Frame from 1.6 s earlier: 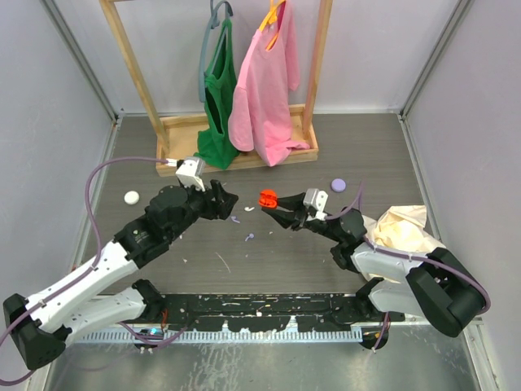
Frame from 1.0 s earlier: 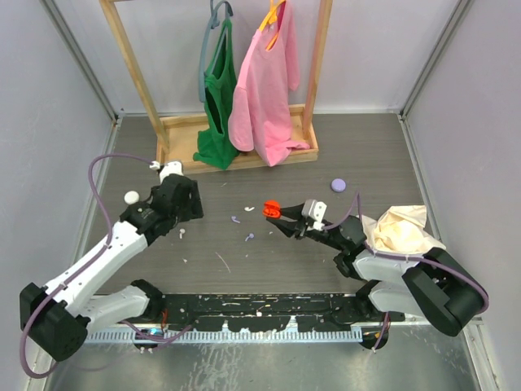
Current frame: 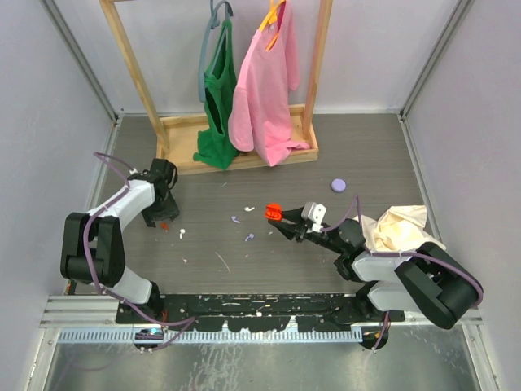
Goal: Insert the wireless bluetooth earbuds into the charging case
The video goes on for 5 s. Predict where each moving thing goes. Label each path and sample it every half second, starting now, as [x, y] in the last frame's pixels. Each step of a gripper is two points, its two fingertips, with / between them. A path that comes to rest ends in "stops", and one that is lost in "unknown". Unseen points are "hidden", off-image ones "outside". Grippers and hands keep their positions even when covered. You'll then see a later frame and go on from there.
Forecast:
orange charging case: [274, 212] [274, 212] [274, 212] [272, 213] [271, 215] [269, 210] [267, 202] [265, 197] stops
orange earbud: [164, 226] [166, 226] [167, 226] [175, 224] [189, 210] [209, 198] [229, 193] [242, 191] hidden hidden hidden
robot's left gripper: [155, 225]/[170, 219] [157, 226]/[166, 222] [162, 225]/[166, 222] [170, 226]/[174, 223] [183, 207]/[186, 205] [204, 192]/[207, 191] [225, 185]/[228, 185] [241, 184]/[243, 184] [255, 189]/[258, 191] [262, 191]/[264, 193] [262, 189]/[264, 191]
robot's right gripper: [269, 219]/[272, 212] [268, 220]/[272, 212] [268, 220]/[272, 213] [268, 221]/[272, 213] [267, 222]/[270, 215] [265, 218]/[269, 211] [263, 209]/[266, 201] [260, 206]/[263, 198] stops

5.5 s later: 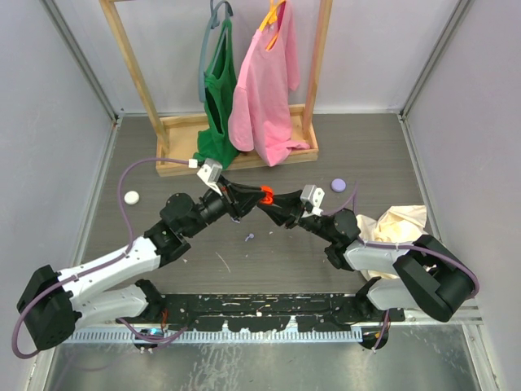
orange charging case: [266, 195] [265, 195] [265, 195] [265, 195] [265, 195] [265, 195] [263, 195] [259, 198] [251, 205] [248, 210] [247, 209]
robot's left gripper: [261, 189]/[264, 191] [260, 189]/[262, 192] [261, 191]/[264, 193] [260, 191]/[264, 194] [259, 193]/[264, 197] [260, 193]/[267, 199] [260, 192]/[269, 199] [257, 194]/[268, 203] [250, 195]/[261, 207] [237, 193]/[252, 207] [232, 202]/[250, 210]
robot's right gripper: [258, 203]/[262, 195] [258, 203]/[262, 196] [258, 203]/[262, 195] [258, 203]/[262, 195] [258, 203]/[262, 196] [258, 204]/[261, 196] [255, 206]/[258, 198] [251, 209]/[253, 201] [244, 217]/[245, 209] [243, 222]/[243, 214] [242, 221]/[242, 212]

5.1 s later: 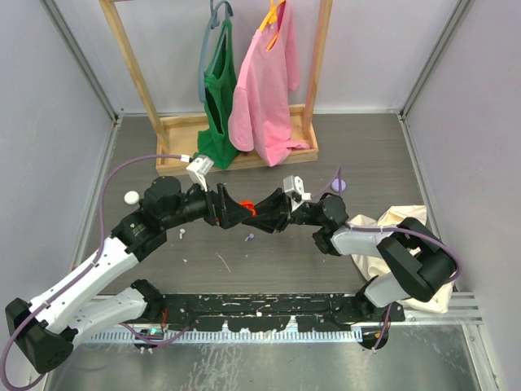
orange charging case: [247, 209] [248, 208] [248, 210] [249, 216] [259, 204] [282, 186] [294, 183] [299, 181] stops
robot's left gripper: [235, 204]/[252, 211] [245, 205]/[255, 211] [245, 205]/[253, 212] [239, 203]/[249, 212] [189, 201]/[216, 207] [162, 203]/[194, 209] [147, 204]/[181, 207] stops
robot's right gripper: [242, 220]/[242, 212] [242, 220]/[242, 212] [243, 222]/[242, 214] [244, 225]/[244, 217] [256, 208]/[260, 203] [280, 191]/[285, 191] [291, 187]/[296, 189] [294, 182]/[303, 184] [297, 182]/[314, 186] [318, 173]/[340, 176] [332, 179]/[355, 183]

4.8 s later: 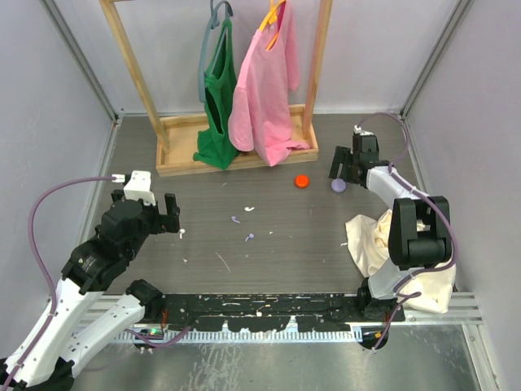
purple charging case: [338, 185] [336, 185] [334, 185] [332, 184] [329, 184] [329, 184] hidden hidden hidden hidden [247, 211]
robot's left gripper: [145, 205]/[179, 207] [146, 205]/[180, 208] [147, 205]/[180, 208] [147, 206]/[180, 208] [146, 206]/[180, 209] [146, 206]/[180, 209] [147, 206]/[180, 209] [157, 206]/[189, 210] [180, 207]/[208, 208] [204, 208]/[229, 205] [225, 212]/[243, 207]
robot's right gripper: [333, 175]/[356, 180] [326, 177]/[349, 181] [319, 184]/[340, 188] [311, 190]/[332, 193] [322, 183]/[343, 184] [321, 185]/[340, 184] [321, 186]/[336, 185] [307, 193]/[321, 190] [280, 195]/[295, 189] [255, 212]/[268, 202] [241, 218]/[252, 204]

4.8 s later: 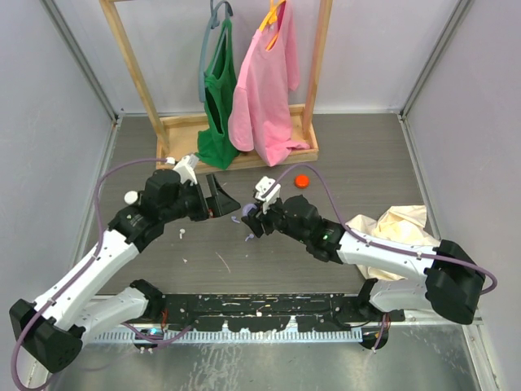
purple charging case: [249, 211] [245, 211] [243, 211] [242, 210] [239, 210] [238, 210] [243, 212] [251, 213] [258, 216] [260, 217] [260, 220]
robot's left gripper: [218, 209]/[239, 204] [230, 210]/[244, 206] [235, 209]/[244, 207] [238, 210]/[243, 209] [236, 210]/[240, 210] [234, 206]/[238, 208] [240, 208]/[242, 212] [250, 211]/[251, 216] [256, 211]/[257, 217] [258, 214]/[259, 220] [259, 212]/[260, 221]
robot's right gripper: [244, 217]/[255, 204] [238, 218]/[249, 203] [236, 219]/[246, 204] [235, 219]/[245, 204] [231, 225]/[245, 201] [248, 215]/[259, 194] [253, 225]/[256, 202] [255, 229]/[256, 208] [255, 227]/[255, 214] [256, 226]/[255, 218] [256, 227]/[256, 219]

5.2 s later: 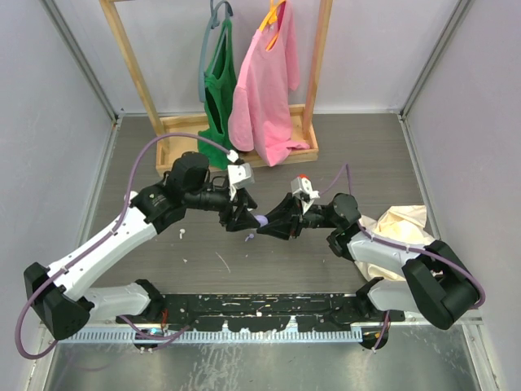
purple charging case: [260, 222] [262, 221] [264, 220] [265, 217] [267, 214] [270, 210] [286, 200] [290, 197] stops
robot's left gripper: [257, 208]/[261, 225] [254, 209]/[260, 227] [254, 205]/[262, 221] [252, 196]/[262, 211] [247, 191]/[261, 206] [225, 197]/[246, 207] [222, 223]/[243, 227] [234, 226]/[254, 232] [246, 228]/[257, 233] [247, 232]/[256, 236] [247, 234]/[255, 237]
robot's right gripper: [257, 229]/[257, 222] [259, 230]/[258, 222] [261, 228]/[261, 220] [261, 228]/[262, 220] [261, 226]/[262, 218] [268, 218]/[271, 212] [281, 207]/[286, 202] [285, 205]/[291, 200] stops

